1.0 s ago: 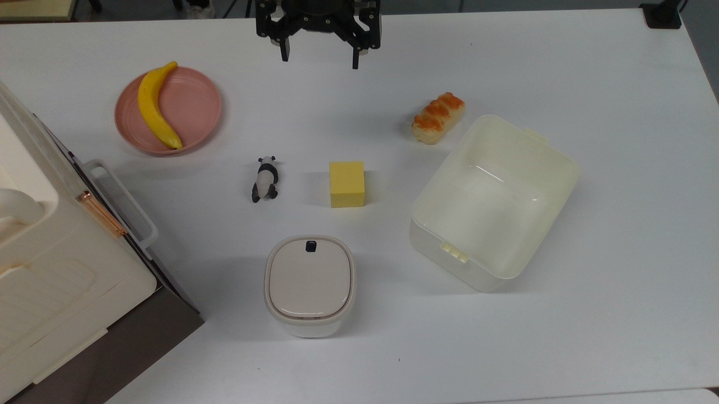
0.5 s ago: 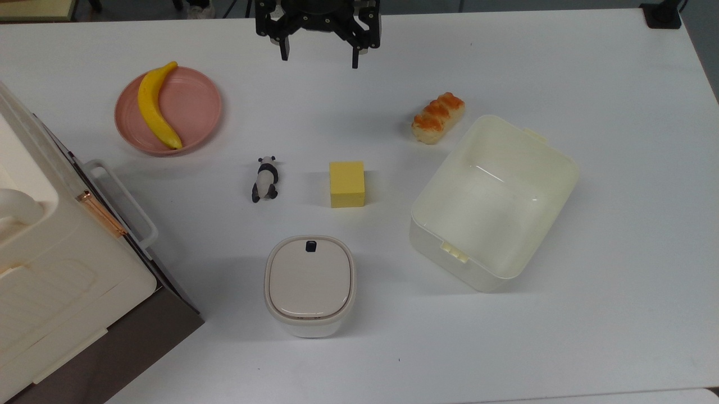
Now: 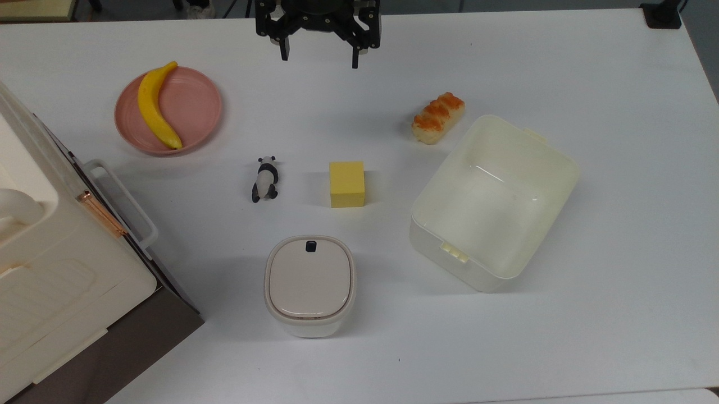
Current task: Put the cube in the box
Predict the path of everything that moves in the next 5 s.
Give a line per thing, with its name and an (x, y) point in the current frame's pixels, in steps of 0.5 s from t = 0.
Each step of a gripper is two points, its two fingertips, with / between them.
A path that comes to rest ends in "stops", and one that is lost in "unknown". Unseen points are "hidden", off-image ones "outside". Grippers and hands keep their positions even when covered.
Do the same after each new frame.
gripper: (289, 55)/(352, 62) (289, 54)/(352, 62) (289, 54)/(352, 62) (289, 55)/(352, 62) (290, 56)/(353, 63) (292, 58)/(355, 64) (298, 62)/(359, 67) (300, 93)/(358, 96) (308, 130)/(361, 130) (321, 152)/(371, 151) (327, 174)/(375, 172)

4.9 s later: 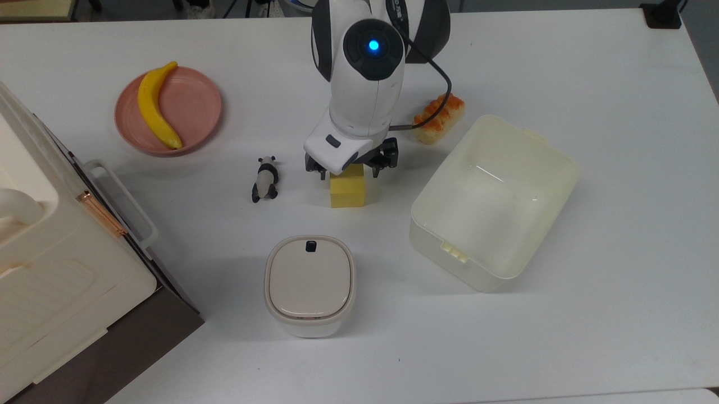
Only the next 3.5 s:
yellow cube: (347, 184) (351, 184) (369, 174) (427, 163) (482, 178) (500, 210) (501, 226) (501, 226)
gripper: (327, 171)/(375, 169) (336, 181)/(365, 179) (343, 171)/(375, 169) (404, 162)/(440, 156) (474, 180)/(509, 174) (469, 188)/(524, 180) (415, 151)/(475, 148) (327, 85)/(389, 91)

